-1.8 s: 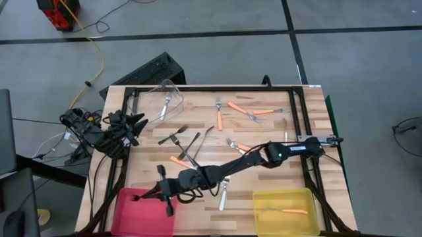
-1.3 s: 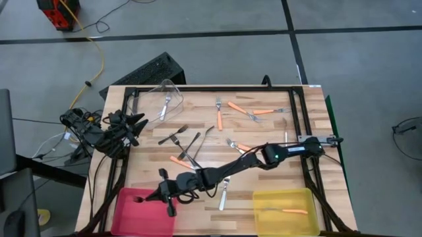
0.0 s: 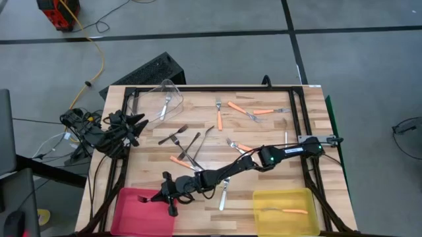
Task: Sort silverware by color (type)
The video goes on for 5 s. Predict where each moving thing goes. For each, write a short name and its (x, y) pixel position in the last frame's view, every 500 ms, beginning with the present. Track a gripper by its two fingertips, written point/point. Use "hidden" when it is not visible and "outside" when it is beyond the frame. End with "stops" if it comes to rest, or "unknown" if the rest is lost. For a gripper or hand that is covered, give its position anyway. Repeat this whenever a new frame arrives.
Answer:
robot's right gripper: (151, 201)/(151, 201) (151, 202)/(151, 200) (152, 203)/(151, 199) (151, 204)/(151, 199) (157, 194)/(157, 188) (182, 160)/(182, 155) (216, 155)/(216, 150) (217, 175)/(217, 170) (225, 194)/(223, 188) (222, 199)/(217, 191) (221, 202)/(215, 196)

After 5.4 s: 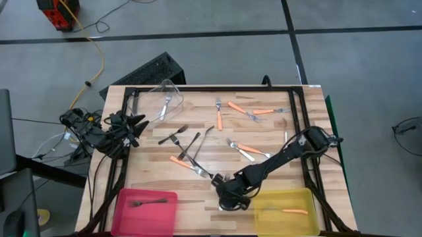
robot's right gripper: (226, 202)/(219, 196) (228, 199)/(221, 194) (226, 193)/(223, 190) (225, 192)/(224, 191) (216, 195)/(216, 194) (215, 195)/(212, 188) (221, 198)/(218, 189) (225, 196)/(222, 188) (224, 191)/(224, 190) (217, 192)/(217, 191) (192, 174)/(192, 174)

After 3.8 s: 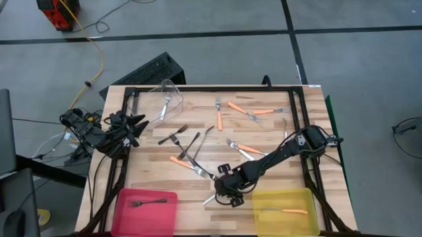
white-handled fork: (218, 194) hidden hidden hidden hidden hidden (161, 85) (160, 83) (162, 90) (162, 96) (163, 97)
robot's right gripper: (224, 193)/(222, 188) (223, 191)/(223, 190) (203, 187)/(203, 186) (173, 149)/(173, 148) (163, 99)/(163, 98) (162, 87)/(162, 87) (170, 92)/(170, 91) (166, 89)/(166, 89) (168, 93)/(169, 93) (165, 99)/(165, 99) (167, 103)/(167, 102)

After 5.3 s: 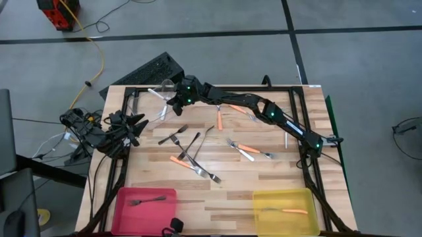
white-handled fork: (163, 97) (163, 108) (162, 111) stops
black metal fork: (203, 142) (203, 142) (203, 142) (203, 142) (203, 142) (203, 142) (203, 142) (203, 141) (202, 139) (198, 131) (193, 115)
robot's right gripper: (166, 103)/(167, 102) (167, 103)/(167, 101) (165, 99)/(166, 96) (192, 86)/(193, 82) (207, 125)/(206, 118) (203, 149)/(198, 142) (204, 148)/(200, 142) (200, 145)/(200, 144) (199, 145)/(199, 145) (195, 137)/(195, 137) (178, 119)/(178, 118)

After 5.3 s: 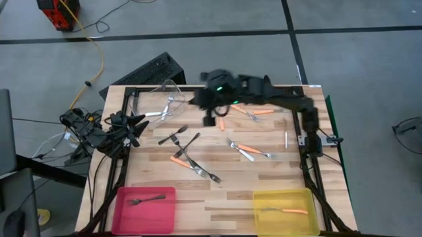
black metal fork: (193, 103) (237, 92) (250, 100) (250, 114) (227, 134) (197, 154) (173, 174) (162, 188) (160, 190) (157, 189) (157, 190)
robot's right gripper: (189, 103)/(189, 103) (244, 90)/(244, 89) (263, 96)/(263, 96) (246, 112)/(246, 112) (226, 134)/(226, 133) (193, 153)/(193, 153) (167, 177)/(167, 177) (157, 189)/(157, 189) (156, 188)/(156, 188) (152, 190)/(152, 190) (152, 191)/(151, 191)

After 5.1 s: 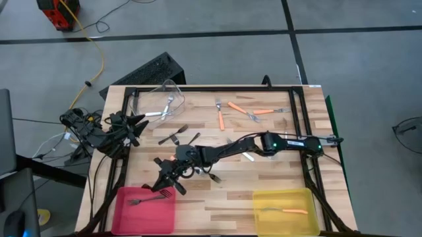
black metal fork: (146, 199) (146, 199) (146, 199) (147, 199) (147, 199) (148, 199) (148, 199) (148, 199) (148, 199) (146, 209) (146, 212)
black metal fork: (157, 190) (156, 194) (158, 194) (157, 192) (157, 191) (157, 190) (156, 189) (156, 189) (154, 196) (152, 200) (152, 200)
robot's right gripper: (152, 191)/(152, 191) (151, 195)/(151, 194) (153, 194)/(153, 193) (153, 193)/(152, 191) (153, 193)/(152, 191) (153, 193)/(151, 189) (153, 193)/(150, 186) (153, 192)/(149, 185) (153, 192)/(149, 184) (152, 186)/(149, 179) (167, 163)/(166, 154)

